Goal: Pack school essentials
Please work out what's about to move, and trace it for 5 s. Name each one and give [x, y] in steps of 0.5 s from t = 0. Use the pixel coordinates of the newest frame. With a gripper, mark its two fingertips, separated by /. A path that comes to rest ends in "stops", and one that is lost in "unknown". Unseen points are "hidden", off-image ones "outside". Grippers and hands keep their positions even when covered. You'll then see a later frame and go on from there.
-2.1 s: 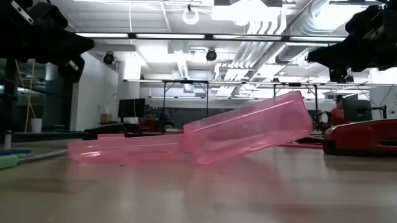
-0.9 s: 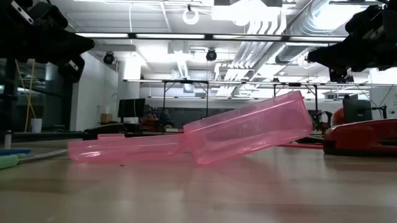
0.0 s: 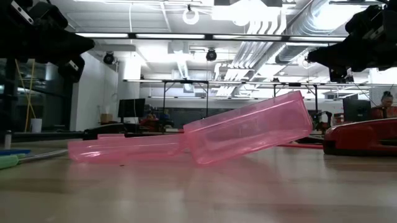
robot's left gripper: [93, 44]/[93, 44] [93, 44]/[93, 44] [93, 44]/[93, 44] [93, 44]/[93, 44] [93, 44]/[93, 44] [93, 44]/[93, 44] [93, 4]/[93, 4] [112, 33]/[113, 27] [99, 110]/[109, 108] [96, 140]/[107, 141] [101, 144]/[102, 144]
robot's right gripper: [308, 58]/[308, 58] [308, 58]/[308, 58] [308, 58]/[308, 58] [308, 58]/[308, 58] [311, 20]/[311, 20] [304, 7]/[302, 12] [280, 14]/[279, 22] [278, 13]/[278, 22] [278, 14]/[278, 23] [279, 19]/[279, 27] [279, 19]/[279, 27]

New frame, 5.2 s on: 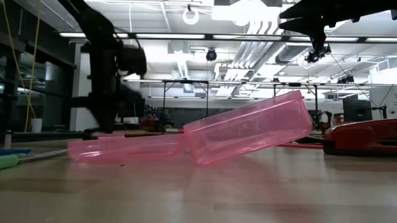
pale pink pen: [126, 135] [156, 48] hidden hidden [215, 95] [198, 117] [203, 116] [211, 120] [208, 160] stops
robot's left gripper: [107, 133]/[108, 133] [154, 50]/[154, 50] outside [174, 3]/[174, 2] [218, 84]/[218, 84] [204, 124]/[204, 124] [216, 114]/[216, 114] [212, 118]/[219, 111] [214, 84]/[227, 68] outside outside
robot's right gripper: [279, 19]/[279, 27] [279, 16]/[278, 24] outside outside outside outside/[279, 4] outside/[279, 4] outside/[279, 4] outside/[279, 4] outside outside

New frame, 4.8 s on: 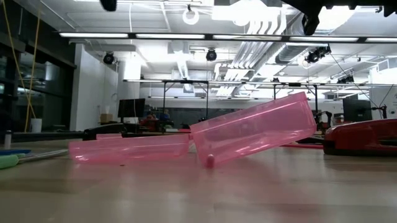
red pen: [301, 146] [301, 146] [301, 146] [301, 145] [301, 145] [300, 145] [281, 116] [248, 53] [240, 10] [241, 49] [242, 84]
robot's right gripper: outside outside outside/[274, 9] [300, 105]/[304, 106] [308, 141]/[311, 140] [310, 147]/[313, 147] [304, 129]/[304, 129] [242, 37]/[242, 37] [239, 6]/[239, 6] [237, 28]/[237, 28] [237, 91]/[237, 91]

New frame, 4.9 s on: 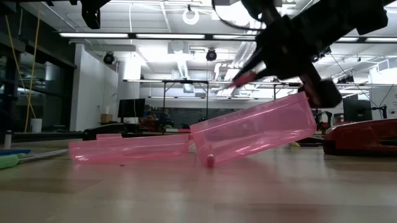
red pen: [242, 80] [241, 99] [227, 138] [216, 160] stops
robot's right gripper: [238, 84]/[238, 84] [241, 111]/[241, 111] [234, 102]/[247, 115] [244, 40]/[254, 60] [273, 48]/[277, 56] [264, 2]/[263, 20] outside/[260, 6] outside/[260, 3] outside outside outside

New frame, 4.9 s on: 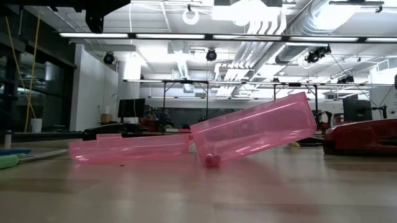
yellow pen: hidden hidden [313, 67] [258, 20] [243, 3] [242, 20] [243, 101] [250, 116] [221, 151] stops
robot's right gripper: outside outside [344, 84]/[344, 84] [244, 12]/[244, 12] outside [230, 11]/[230, 11] [239, 102]/[239, 102] [252, 119]/[254, 120] [246, 96]/[264, 110] [272, 44]/[277, 54] [267, 35]/[267, 50]

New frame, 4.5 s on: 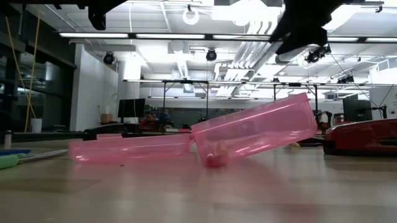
small yellow eraser: [293, 144] [293, 144] [293, 144] [293, 144] [293, 144] [293, 144] [293, 144] [291, 145] [291, 145] [289, 144] [284, 124]
robot's right gripper: [272, 44]/[277, 54] [267, 35]/[267, 50] outside/[259, 14] outside/[259, 14] [259, 35]/[266, 48] [287, 120]/[300, 123] [285, 138]/[298, 139] [278, 140]/[292, 142] [282, 141]/[295, 142] [286, 145]/[296, 146] [290, 147]/[297, 147]

